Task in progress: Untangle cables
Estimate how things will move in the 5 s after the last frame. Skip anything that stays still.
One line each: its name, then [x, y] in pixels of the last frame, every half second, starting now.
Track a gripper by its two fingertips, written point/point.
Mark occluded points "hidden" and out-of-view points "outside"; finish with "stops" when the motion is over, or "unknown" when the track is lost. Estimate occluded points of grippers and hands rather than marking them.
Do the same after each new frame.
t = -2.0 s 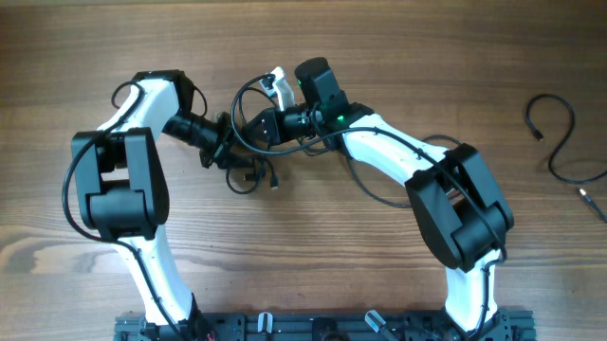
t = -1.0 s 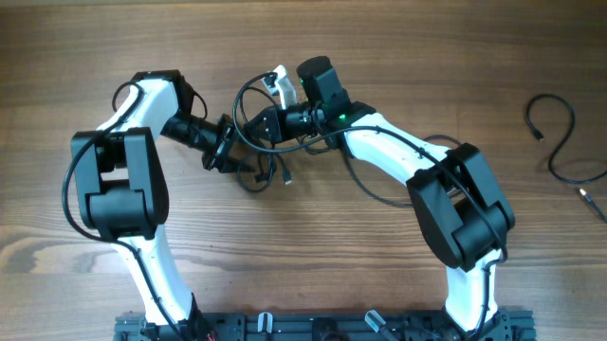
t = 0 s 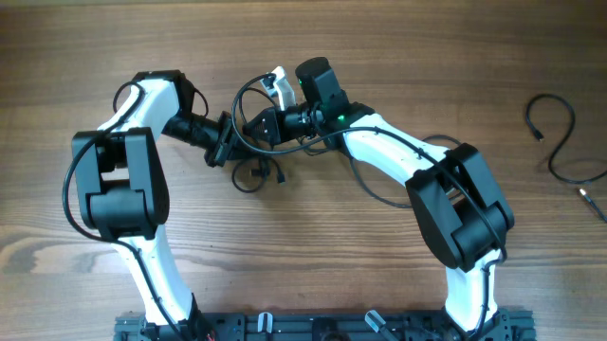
black cable with slim plugs: [282, 152] [286, 139] [292, 125] [308, 109] [351, 89] [372, 75] [429, 88] [492, 106] [530, 120] [537, 130] [539, 131]
black cable with wide plug: [362, 163] [361, 162] [360, 161] [359, 161] [354, 159] [351, 157] [350, 157] [347, 153] [341, 147] stops
robot's left gripper: [262, 155]/[263, 153] [251, 152]/[251, 152] [232, 150]/[233, 150] [231, 151]/[231, 151] [228, 152]/[228, 152] stops
robot's right gripper: [244, 131]/[244, 131] [250, 125]/[250, 125] [260, 104]/[260, 104] [284, 77]/[284, 77] [362, 49]/[362, 48] [384, 39]/[385, 39] [462, 47]/[463, 47] [585, 52]/[586, 52] [569, 51]/[569, 51] [579, 71]/[579, 71] [577, 93]/[580, 96]

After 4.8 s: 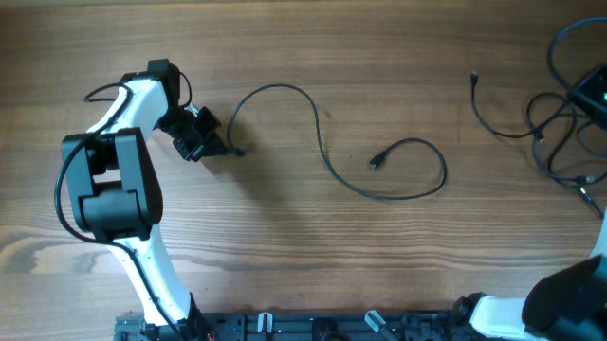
black cable with wide plug: [341, 147] [341, 147] [341, 147] [341, 147] [341, 147] [344, 148] [349, 150] [352, 151] stops
robot's left gripper: [226, 152]/[227, 151] [225, 151]/[227, 150] [226, 151]/[227, 150] [226, 149]/[226, 149] [231, 145]/[231, 145] [247, 139]/[247, 139] [256, 137]/[256, 137] [275, 141]/[275, 141] [275, 141]/[276, 141] [280, 143]/[280, 142] [281, 143]/[281, 143]
robot's right gripper: [584, 81]/[585, 82] [550, 96]/[569, 119] [523, 105]/[542, 135] [424, 128]/[442, 143] [333, 131]/[347, 135] [283, 136]/[298, 137] [263, 133]/[286, 138] [261, 122]/[285, 129] [270, 107]/[297, 120] [272, 103]/[297, 116] [266, 108]/[284, 117]

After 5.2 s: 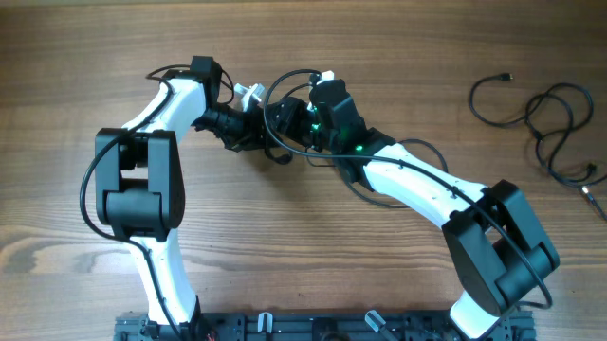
black cable with wide plug: [357, 152] [357, 152] [361, 158] [365, 163] [367, 166] [366, 166] [366, 166] [368, 166] [362, 165] stops
robot's left gripper: [281, 143]/[281, 143] [281, 143]/[281, 143] [281, 143]/[281, 143] [282, 144]/[282, 144] [283, 143]/[283, 143] [281, 142]/[281, 141] [280, 142]/[280, 142] [282, 145]/[282, 145] [246, 135]/[246, 134] [232, 134]/[232, 133] [227, 142]/[228, 142]
robot's right gripper: [266, 110]/[279, 118] [270, 110]/[277, 114] [272, 112]/[272, 113] [307, 132]/[307, 132] [313, 134]/[314, 134] [297, 144]/[297, 144] [294, 143]/[294, 144] [299, 144]/[300, 144] [315, 140]/[315, 140] [315, 138]/[316, 138] [322, 137]/[322, 137]

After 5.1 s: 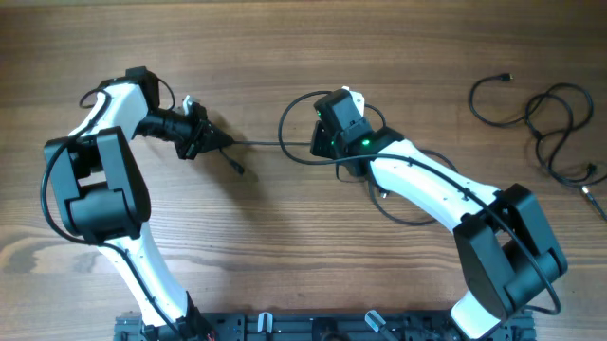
black cable with wide plug: [360, 167] [391, 171] [413, 173] stops
robot's left gripper: [229, 142]/[229, 141] [224, 144]/[224, 143] [210, 149]/[211, 146] [207, 152]/[214, 143] [205, 155]/[216, 140] [205, 156]/[217, 139] [206, 156]/[218, 139] [206, 156]/[218, 139] [206, 156]/[218, 139] [206, 156]/[219, 138] [215, 154]/[228, 137]
robot's right gripper: [327, 137]/[328, 137] [360, 140]/[360, 140] [385, 136]/[385, 136] [334, 138]/[367, 137] [356, 130]/[397, 137] [381, 147]/[423, 159] [372, 146]/[412, 161] [351, 128]/[383, 148] [340, 142]/[349, 148] [314, 154]/[315, 154] [362, 142]/[363, 142]

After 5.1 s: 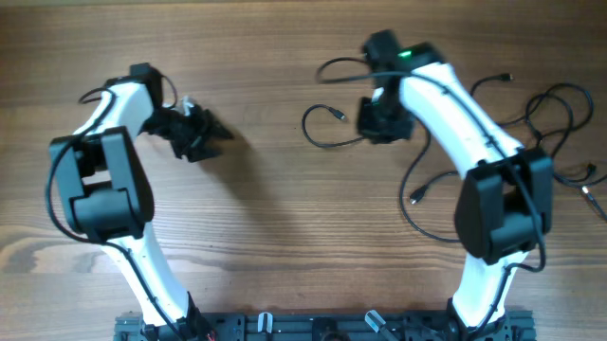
black cable with wide plug: [410, 173] [410, 173] [406, 170] [398, 168] [397, 168] [390, 168] [370, 169] [366, 170] stops
robot's left gripper: [221, 153]/[235, 137] [296, 149]/[299, 148] [345, 144]/[345, 144] [335, 142]/[335, 142] [328, 117]/[329, 117] [319, 117]/[323, 117] [316, 137]/[321, 136] [321, 158]/[328, 158] [325, 163]/[332, 162] stops
robot's right gripper: [376, 141]/[378, 141] [410, 179]/[418, 181] [397, 180]/[404, 183] [374, 165]/[381, 170] [367, 161]/[381, 170] [360, 157]/[377, 169] [330, 141]/[349, 156] [334, 139]/[347, 151] [335, 139]/[347, 149] [338, 138]/[347, 146] [331, 139]/[342, 148]

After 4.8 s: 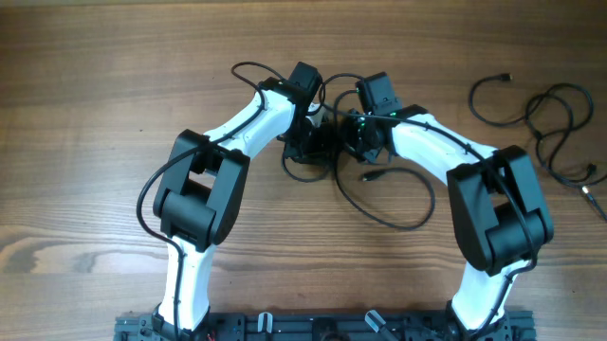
black cable with wide plug: [366, 170] [364, 170] [362, 170] [361, 170] [360, 172] [358, 173] [363, 167] [414, 153] [457, 147] hidden [526, 118]
robot's left gripper: [326, 163]/[332, 162] [326, 163]/[329, 162] [305, 145]/[305, 145] [301, 142]/[301, 142] [285, 135]/[285, 135] [281, 135]/[283, 134] [273, 139]/[284, 132] [268, 143]/[287, 130] stops
robot's right gripper: [333, 138]/[343, 147] [333, 141]/[340, 147] [327, 141]/[337, 149] [320, 145]/[338, 155] [323, 149]/[345, 157] [320, 158]/[327, 160] [336, 153]/[337, 153] [414, 104]/[415, 104] [554, 4]/[555, 4] [584, 64]/[590, 65] [502, 76]/[554, 86]

